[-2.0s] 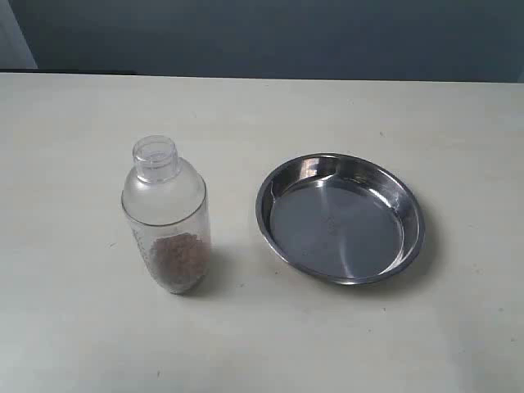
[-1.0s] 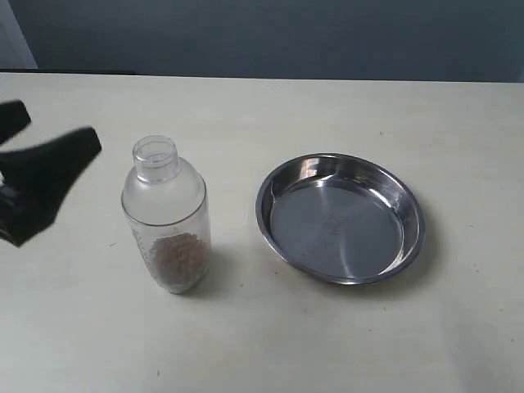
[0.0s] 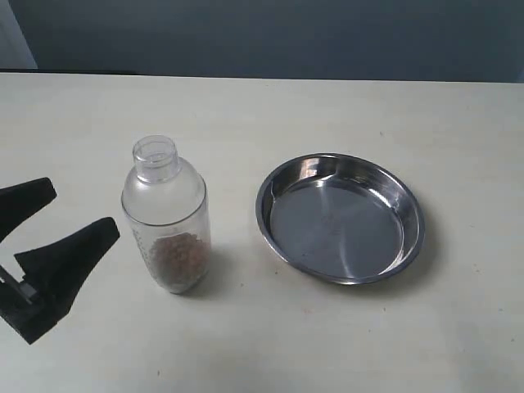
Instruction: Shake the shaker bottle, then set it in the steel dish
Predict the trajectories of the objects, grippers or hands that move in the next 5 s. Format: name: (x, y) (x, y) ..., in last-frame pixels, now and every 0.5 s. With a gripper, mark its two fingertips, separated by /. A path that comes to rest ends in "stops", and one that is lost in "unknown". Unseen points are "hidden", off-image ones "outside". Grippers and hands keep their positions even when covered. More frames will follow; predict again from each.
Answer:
clear plastic shaker bottle: (168, 216) (168, 216) (168, 216) (168, 216) (168, 215) (170, 207) (171, 200) (174, 194) (177, 191) (181, 188) (182, 183)
black robot gripper: (115, 228)/(52, 188) (125, 269)/(65, 230) (137, 264)/(78, 227) (158, 253)/(102, 214) (172, 243)/(117, 207) (183, 235)/(129, 202) (194, 227)/(141, 197) (201, 226)/(148, 197) (203, 230)/(153, 201) (206, 234)/(157, 205) (208, 217)/(156, 187)

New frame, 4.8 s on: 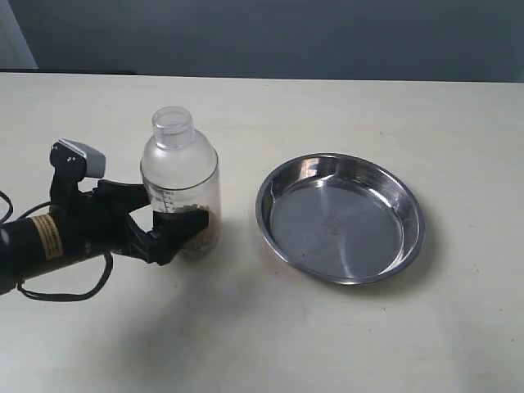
clear plastic shaker bottle: (183, 183) (181, 182) (180, 181) (179, 178) (179, 175) (178, 174) (178, 173) (176, 160) (156, 124) (111, 103) (92, 93)
black robot gripper: (208, 218)/(157, 192) (207, 216)/(154, 180) (210, 199)/(153, 165) (215, 203)/(159, 170) (219, 206)/(165, 175) (220, 208)/(166, 175) (220, 208)/(166, 175) (219, 199)/(165, 164) (207, 167)/(150, 130) (172, 140)/(112, 112) (157, 135)/(93, 109)

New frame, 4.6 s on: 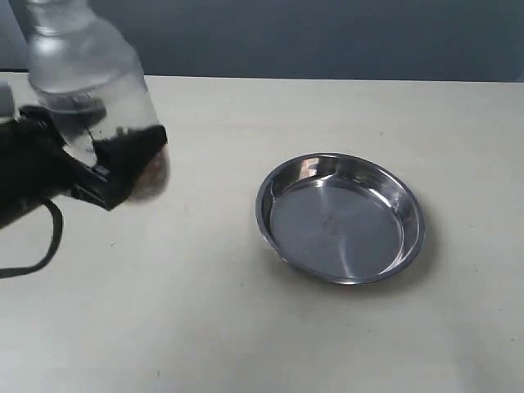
clear plastic shaker bottle: (102, 98) (90, 92) (78, 86) (77, 91) (82, 103) (100, 120) (62, 91) (80, 107) (111, 130) (103, 120) (88, 99)
black robot gripper: (165, 134)/(104, 108) (155, 135)/(90, 109) (146, 136)/(76, 111) (145, 138)/(72, 115) (149, 139)/(76, 122) (163, 154)/(92, 134) (117, 114)/(49, 99) (136, 136)/(68, 117) (172, 170)/(104, 145) (168, 156)/(97, 139) (154, 135)/(81, 118)

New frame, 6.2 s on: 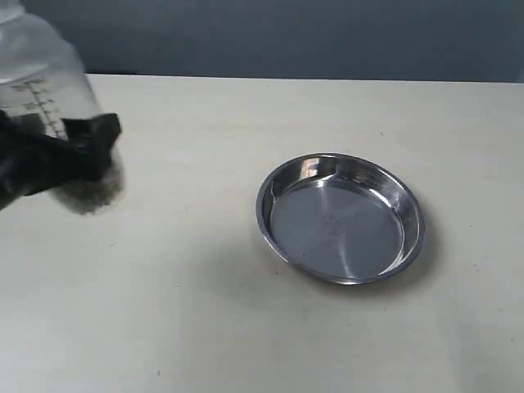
clear plastic shaker bottle: (54, 102) (80, 106) (104, 99) (112, 90) (119, 106) (119, 126) (117, 132) (113, 127) (96, 82) (117, 96) (127, 77)
black robot gripper: (118, 123)/(43, 123) (147, 143)/(74, 123) (171, 134)/(101, 116) (181, 123)/(112, 104) (185, 144)/(116, 119) (180, 163)/(111, 139) (178, 170)/(108, 145) (178, 169)/(106, 142) (174, 124)/(90, 95) (194, 144)/(112, 110) (211, 124)/(127, 88)

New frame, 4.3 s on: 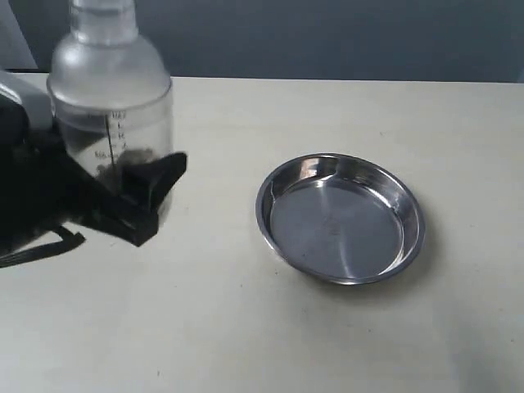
clear plastic shaker bottle: (114, 113) (121, 70) (136, 87) (150, 105) (145, 115) (134, 123) (122, 78) (125, 111) (103, 104) (85, 94) (70, 86)
black robot gripper: (185, 161)/(105, 129) (208, 118)/(123, 80) (215, 132)/(133, 101) (221, 147)/(144, 121) (208, 154)/(133, 132) (190, 160)/(117, 141) (187, 109)/(110, 96) (187, 144)/(112, 126) (169, 134)/(93, 122) (156, 124)/(78, 110) (146, 118)/(65, 99)

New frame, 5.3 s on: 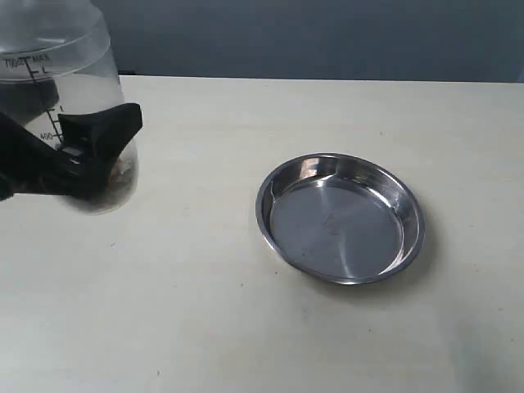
clear plastic shaker bottle: (61, 82) (73, 100) (84, 118) (98, 126) (117, 101) (130, 97) (145, 98) (166, 118) (216, 122) (286, 116) (327, 112)
black robot gripper: (139, 115)/(57, 93) (146, 134)/(67, 112) (154, 153)/(77, 132) (166, 164)/(90, 142) (191, 147)/(113, 118) (200, 144)/(123, 113) (212, 146)/(136, 112) (231, 166)/(158, 131) (278, 168)/(207, 137) (342, 160)/(275, 133) (381, 155)/(315, 131)

